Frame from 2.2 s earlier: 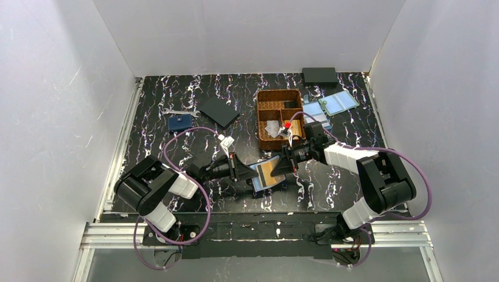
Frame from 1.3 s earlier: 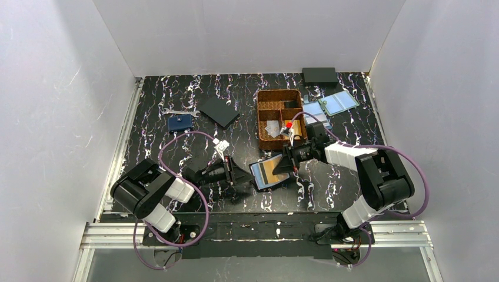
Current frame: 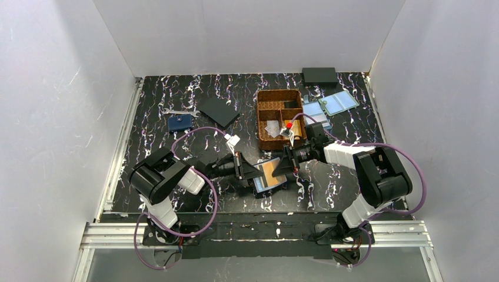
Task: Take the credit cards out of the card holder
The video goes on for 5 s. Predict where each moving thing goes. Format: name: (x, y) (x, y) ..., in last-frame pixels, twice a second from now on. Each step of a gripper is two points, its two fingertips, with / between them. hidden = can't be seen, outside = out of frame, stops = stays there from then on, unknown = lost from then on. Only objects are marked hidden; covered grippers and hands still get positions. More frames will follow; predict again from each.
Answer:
orange credit card with black stripe: (271, 174) (270, 174) (271, 175) (271, 175) (271, 175) (281, 168) (290, 158) (294, 158) (294, 164) (291, 169) (289, 173)
robot's left gripper: (263, 174)/(263, 174) (261, 176)/(261, 176) (259, 179)/(259, 179) (253, 182)/(253, 182) (245, 173)/(246, 173) (225, 163)/(230, 165) (236, 176)/(239, 171) (253, 179)/(256, 170) (272, 181)/(275, 167) (283, 182)/(283, 166) (283, 182)/(282, 169)
robot's right gripper: (272, 174)/(272, 174) (272, 175)/(272, 175) (272, 176)/(272, 176) (275, 176)/(275, 176) (277, 174)/(277, 174) (288, 165)/(288, 165) (297, 155)/(297, 155) (302, 158)/(302, 158) (296, 170)/(296, 170) (293, 177)/(293, 177) (292, 173)/(292, 173)

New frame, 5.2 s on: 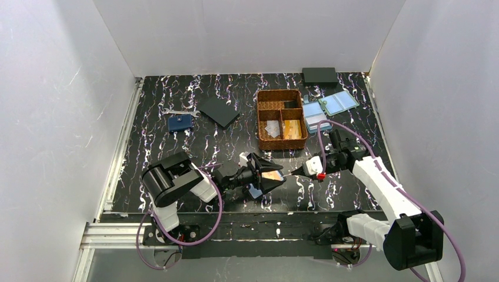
orange credit card with black stripe: (288, 175) (287, 175) (281, 171) (272, 166) (275, 164) (278, 163) (279, 160) (287, 142) (294, 127) stops
robot's left gripper: (283, 182)/(282, 169) (284, 175)/(284, 175) (276, 173)/(276, 173) (268, 164)/(268, 164) (272, 163)/(272, 163) (274, 161)/(274, 161) (261, 160)/(268, 165) (236, 170)/(248, 176) (237, 180)/(249, 183) stops
robot's right gripper: (292, 173)/(292, 173) (293, 180)/(291, 171) (298, 179)/(296, 155) (288, 175)/(284, 163) (285, 176)/(279, 165) (282, 171)/(282, 170) (282, 166)/(282, 166) (295, 139)/(295, 139) (300, 131)/(300, 131) (299, 130)/(299, 130) (300, 122)/(305, 119)

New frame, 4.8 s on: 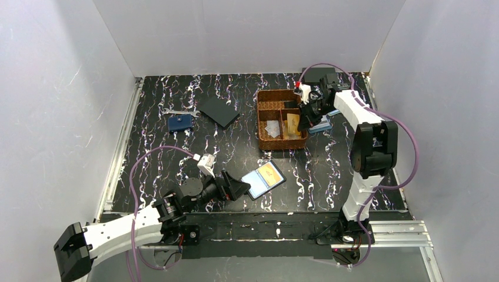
robot's left gripper: (237, 181)/(249, 184) (237, 182)/(249, 185) (240, 183)/(251, 185) (244, 185)/(256, 184) (246, 187)/(259, 183) (253, 185)/(267, 183) (260, 182)/(274, 181) (264, 186)/(277, 183) (267, 186)/(278, 183) (264, 180)/(274, 176) (263, 178)/(272, 173)
robot's right gripper: (298, 129)/(298, 129) (302, 120)/(307, 117) (296, 143)/(302, 132) (291, 163)/(296, 145) (290, 167)/(294, 150) (292, 173)/(296, 156) (292, 176)/(296, 159) (291, 178)/(295, 160) (286, 175)/(287, 168) (279, 168)/(280, 166) (274, 165)/(276, 163)

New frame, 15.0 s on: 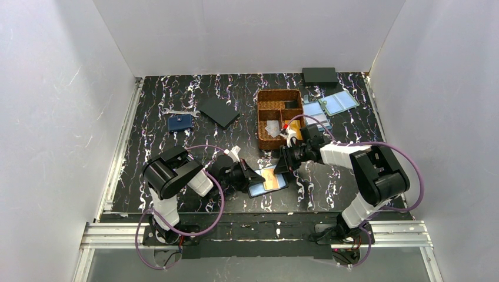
orange credit card: (269, 179) (267, 180) (262, 181) (254, 180) (257, 173) (269, 171) (273, 170) (287, 155) (302, 121) (293, 124) (292, 130)
robot's left gripper: (266, 179)/(266, 179) (264, 180)/(264, 180) (258, 181)/(258, 181) (249, 177)/(249, 177) (257, 174)/(257, 174) (266, 171)/(266, 171) (269, 171)/(269, 171) (248, 164)/(258, 168) (241, 180)/(251, 182) stops
robot's right gripper: (275, 171)/(277, 170) (275, 171)/(277, 170) (275, 171)/(277, 170) (274, 172)/(278, 169) (278, 181)/(278, 166) (277, 180)/(275, 168) (275, 173)/(274, 171) (291, 152)/(291, 152) (301, 121)/(301, 121) (292, 125)/(294, 125) (300, 117)/(308, 113)

